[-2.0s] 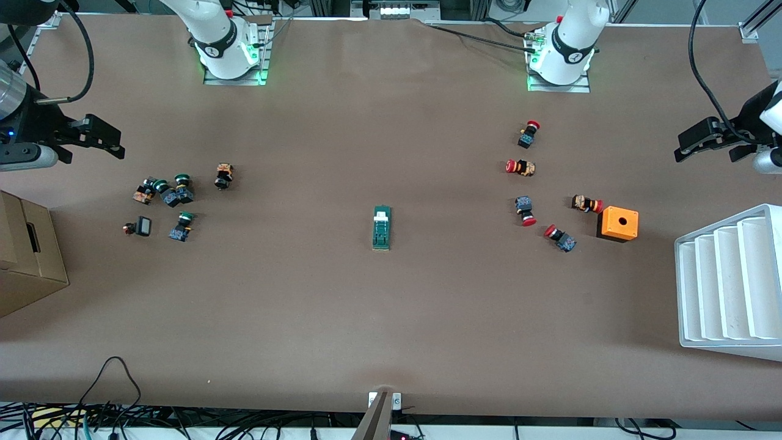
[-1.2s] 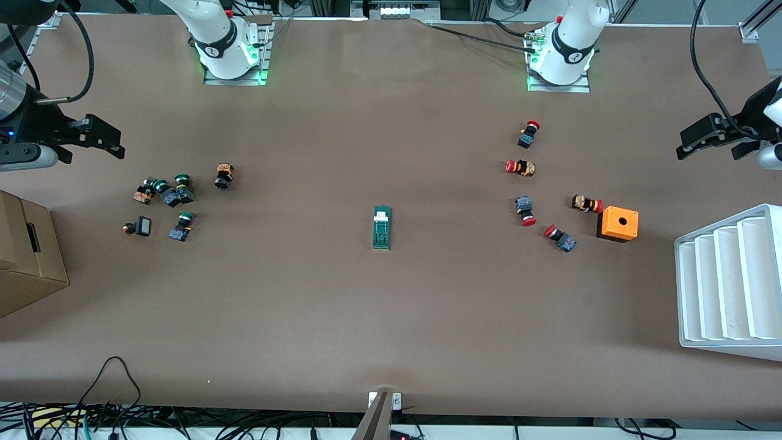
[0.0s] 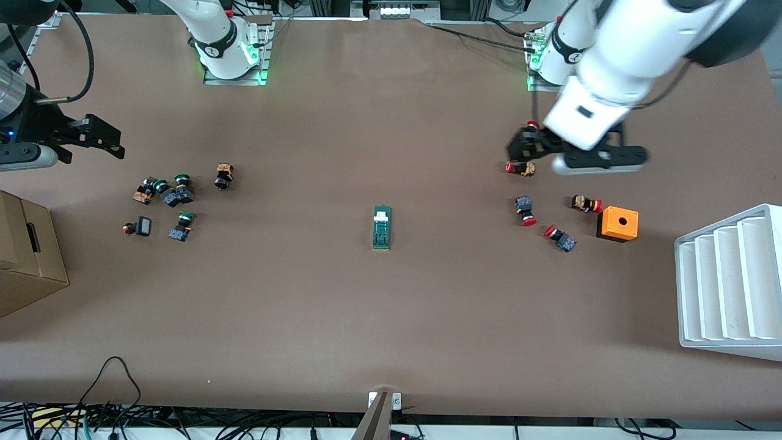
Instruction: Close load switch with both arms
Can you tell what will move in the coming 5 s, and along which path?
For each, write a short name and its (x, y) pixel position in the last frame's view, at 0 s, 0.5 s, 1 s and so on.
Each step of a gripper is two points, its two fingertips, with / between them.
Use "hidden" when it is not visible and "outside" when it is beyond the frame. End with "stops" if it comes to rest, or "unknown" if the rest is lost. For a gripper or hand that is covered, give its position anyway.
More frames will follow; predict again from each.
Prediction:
robot's left gripper: (514, 171)/(560, 168) (439, 179)/(481, 176) (396, 183)/(433, 177) (378, 190)/(411, 185) (374, 202)/(404, 200) (366, 216)/(396, 215) (368, 216)/(399, 216) (367, 212)/(395, 212) (375, 216)/(392, 215) stops
robot's right gripper: (74, 159)/(122, 155) (55, 158)/(107, 157) (56, 160)/(108, 158) (69, 163)/(115, 161) (96, 178)/(141, 174) (151, 210)/(190, 212) (219, 237)/(252, 250) (284, 246)/(308, 270) (340, 235)/(356, 263) (371, 215)/(382, 239) (378, 210)/(384, 226)

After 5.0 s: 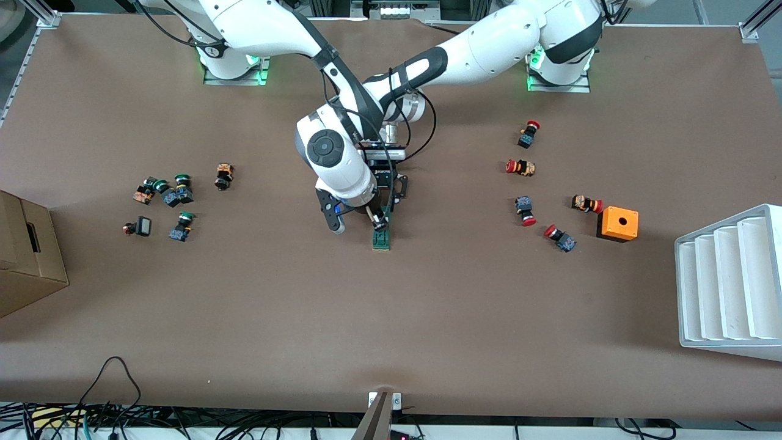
robot's right gripper: (378, 210)/(384, 226) (378, 206)/(384, 220) (379, 207)/(385, 220) (379, 211)/(385, 224) (380, 212)/(384, 222) (380, 214)/(383, 222) (382, 218)/(384, 225) (377, 223)/(379, 229) (377, 226)/(379, 232) stops

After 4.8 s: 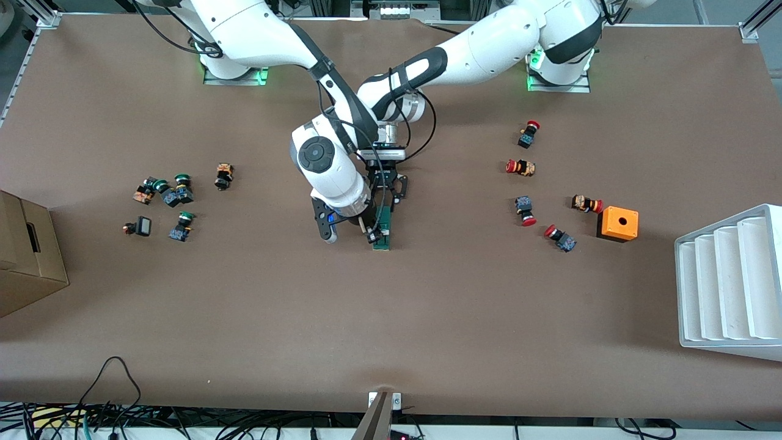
robot's left gripper: (375, 216)/(392, 215) (375, 216)/(392, 215) (375, 216)/(392, 215) (375, 216)/(392, 215) (375, 216)/(392, 215) (375, 216)/(392, 215) (375, 216)/(392, 216) (372, 219)/(399, 219) (368, 216)/(399, 215) (361, 204)/(393, 200) (367, 187)/(404, 180)
robot's right gripper: (377, 229)/(380, 236) (378, 230)/(380, 238) (377, 235)/(380, 243) (377, 237)/(379, 244) (378, 244)/(380, 252) (379, 246)/(381, 254) (357, 234)/(366, 260) (271, 216)/(294, 243) (177, 191)/(213, 203) (151, 193)/(191, 196) (131, 176)/(174, 176)

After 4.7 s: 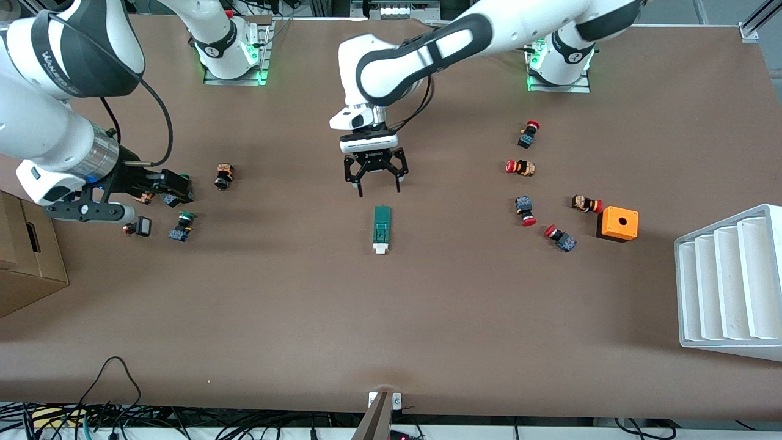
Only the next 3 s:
robot's left gripper: (363, 199)/(397, 194) (373, 186)/(412, 178) (439, 204)/(482, 195) (524, 207)/(570, 200) (617, 203)/(665, 203) (669, 176)/(720, 178) (684, 160)/(737, 163)
robot's right gripper: (143, 193)/(185, 195) (116, 166)/(160, 163) stops

